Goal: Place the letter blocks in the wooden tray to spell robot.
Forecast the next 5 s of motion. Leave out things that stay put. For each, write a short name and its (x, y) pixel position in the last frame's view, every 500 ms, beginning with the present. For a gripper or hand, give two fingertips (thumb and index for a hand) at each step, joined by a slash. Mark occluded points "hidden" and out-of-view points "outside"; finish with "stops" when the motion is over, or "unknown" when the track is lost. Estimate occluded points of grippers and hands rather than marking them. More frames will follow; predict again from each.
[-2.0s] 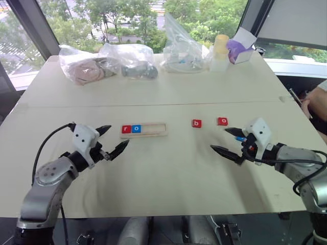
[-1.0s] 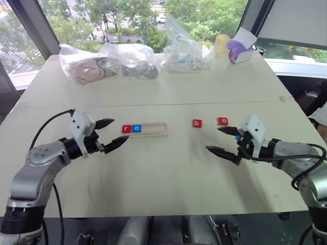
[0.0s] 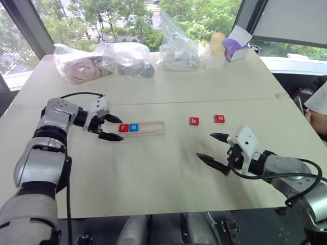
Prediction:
wooden tray: (141, 129) (141, 129) (143, 132) (145, 135) (147, 137) (147, 137) (147, 137) (149, 138) (151, 139) (153, 139) (155, 138)
red letter r block: (124, 128) (123, 128) (126, 128) (130, 128) (132, 128) (132, 128) (132, 128) (133, 130) (134, 131) (136, 134) (137, 133)
blue letter o block: (134, 128) (133, 128) (136, 129) (138, 131) (141, 132) (140, 132) (140, 132) (142, 133) (144, 134) (145, 135) (147, 135)
left gripper: (123, 122)/(124, 139) (125, 122)/(126, 139) (123, 126)/(125, 138) (122, 131)/(123, 136) (124, 137)/(125, 138) (127, 141)/(128, 145) (120, 116)/(121, 135) (124, 123)/(125, 142) (129, 130)/(129, 148) (128, 137)/(126, 156) (129, 129)/(129, 147)
human hand: (308, 112)/(305, 114) (306, 101)/(293, 99) (305, 102)/(292, 99) (303, 104)/(292, 101) (304, 107)/(293, 103) (303, 106)/(291, 102) (303, 106)/(292, 102) (303, 106)/(292, 102) (303, 106)/(292, 102) (303, 105)/(292, 102) (307, 106)/(294, 103)

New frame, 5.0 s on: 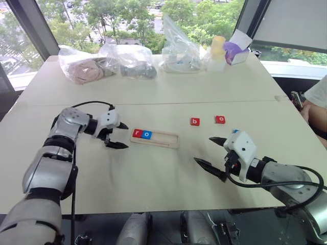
wooden tray: (155, 138) (158, 138) (160, 138) (160, 138) (161, 140) (161, 143) (166, 159) (171, 161) (176, 162) (174, 162) (170, 161)
red letter r block: (137, 133) (142, 131) (142, 137) (143, 137) (142, 139) (142, 142) (147, 157) (152, 160) (156, 159) (154, 159) (150, 159)
blue letter o block: (147, 135) (151, 133) (152, 136) (152, 136) (152, 139) (152, 142) (157, 157) (162, 159) (166, 159) (165, 159) (161, 159)
red letter b block: (195, 121) (198, 122) (196, 122) (196, 122) (196, 123) (196, 124) (197, 125) (199, 125) (201, 125) (198, 125) (193, 124)
red letter o block: (220, 120) (223, 121) (221, 120) (221, 120) (220, 121) (221, 122) (223, 122) (224, 123) (226, 124) (224, 123) (219, 121)
blue letter t block: (238, 134) (241, 135) (240, 135) (240, 135) hidden hidden (243, 137) (244, 138) (246, 139) (245, 139) hidden
left gripper: (129, 129)/(129, 147) (138, 122)/(139, 140) (145, 130)/(143, 149) (145, 130)/(143, 148) (144, 132)/(142, 150) (144, 136)/(142, 153) (148, 150)/(147, 169) (152, 152)/(152, 172) (157, 151)/(156, 171) (151, 150)/(149, 170) (133, 150)/(134, 170)
right gripper: (208, 138)/(194, 158) (211, 140)/(196, 160) (213, 141)/(197, 160) (213, 140)/(197, 160) (211, 140)/(196, 160) (209, 140)/(194, 160) (205, 140)/(192, 160) (204, 138)/(190, 159) (203, 138)/(190, 159) (204, 135)/(190, 155) (203, 129)/(188, 148)
human hand: (307, 106)/(294, 103) (311, 109)/(299, 106) (310, 107)/(297, 104) (309, 108)/(297, 104) (309, 108)/(297, 104) (310, 108)/(297, 105) (313, 109)/(300, 106) (314, 110)/(301, 107) (317, 112)/(304, 108) (314, 110)/(301, 106) (307, 106)/(294, 103)

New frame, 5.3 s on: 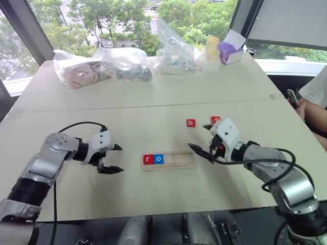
red letter b block: (191, 123) (193, 123) (191, 122) (188, 122) (188, 125) (203, 146) (216, 158) (218, 157) (218, 157) (212, 153) (187, 155)
left gripper: (123, 150)/(124, 170) (133, 132)/(140, 152) (142, 125)/(150, 145) (142, 124)/(151, 144) (139, 127)/(146, 149) (144, 129)/(150, 152) (149, 131)/(154, 155) (148, 135)/(152, 159) (143, 138)/(148, 162) (141, 138)/(146, 163) (141, 141)/(146, 166)
right gripper: (202, 126)/(188, 143) (200, 114)/(185, 125) (196, 115)/(185, 125) (192, 115)/(179, 125) (190, 119)/(181, 126) (205, 140)/(198, 147) (218, 150)/(207, 160) (223, 149)/(211, 162) (220, 148)/(215, 164) (213, 146)/(212, 159) (188, 149)/(188, 160)

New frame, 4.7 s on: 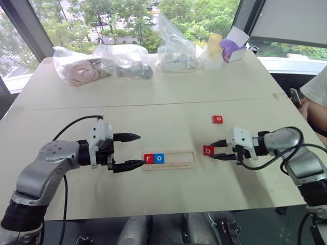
red letter b block: (208, 151) (173, 157) stops
red letter o block: (218, 119) (218, 119) (217, 119) (217, 119) (218, 119) (216, 119) (218, 119) (221, 116) (226, 158) (220, 156) (219, 156)
left gripper: (141, 137)/(146, 162) (141, 144)/(146, 169) (142, 145)/(146, 172) (143, 146)/(147, 173) (143, 145)/(148, 172) (149, 142)/(154, 168) (148, 143)/(154, 168) (152, 142)/(157, 168) (154, 145)/(158, 171) (153, 147)/(157, 174) (154, 148)/(157, 175)
right gripper: (210, 145)/(209, 156) (174, 151)/(173, 163) (172, 151)/(171, 163) (171, 148)/(172, 169) (184, 120)/(178, 141) (219, 108)/(206, 115) (220, 115)/(209, 119) (223, 113)/(216, 117) (229, 154)/(221, 158) (223, 152)/(214, 155) (224, 147)/(213, 159)

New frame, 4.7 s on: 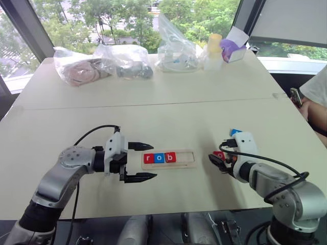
red letter r block: (149, 158) (149, 158) (149, 158) (149, 158) (149, 158) (149, 158) (151, 155) stops
red letter o block: (219, 156) (219, 156) (219, 156) (211, 156) (186, 157) (184, 156) (186, 159) stops
right gripper: (224, 147)/(208, 155) (223, 146)/(216, 162) (222, 147)/(221, 166) (213, 151)/(211, 162) (187, 151)/(187, 163) (185, 150)/(185, 162) (186, 139)/(186, 157) (201, 126)/(197, 147) (236, 118)/(222, 133) (224, 128)/(210, 144) (213, 137)/(199, 154)

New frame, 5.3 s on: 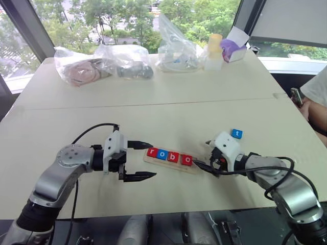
red letter o block: (186, 160) (185, 160) (181, 158) stops
blue letter t block: (237, 134) (237, 134) (237, 134) (237, 134) (237, 134) (237, 134) (237, 151) (238, 168) (224, 163) stops
left gripper: (153, 146)/(157, 174) (153, 146)/(157, 174) (153, 146)/(157, 173) (153, 145)/(158, 172) (155, 144)/(159, 171) (156, 142)/(160, 169) (156, 143)/(160, 170) (156, 144)/(160, 170) (156, 143)/(159, 169) stops
right gripper: (205, 142)/(193, 161) (203, 143)/(190, 161) (197, 143)/(186, 161) (203, 138)/(191, 155) (223, 132)/(210, 143) (239, 128)/(226, 134) (240, 146)/(229, 151) (240, 163)/(232, 168) (228, 157)/(213, 160) (225, 151)/(219, 175) (222, 153)/(222, 174)
human hand: (307, 102)/(293, 99) (307, 102)/(293, 99) (307, 102)/(293, 99) (307, 101)/(293, 99) (305, 100)/(293, 99) (304, 99)/(293, 99) (306, 105)/(298, 102) (309, 111)/(303, 106) (310, 111)/(305, 105) (310, 114)/(301, 105) (307, 109)/(303, 105)

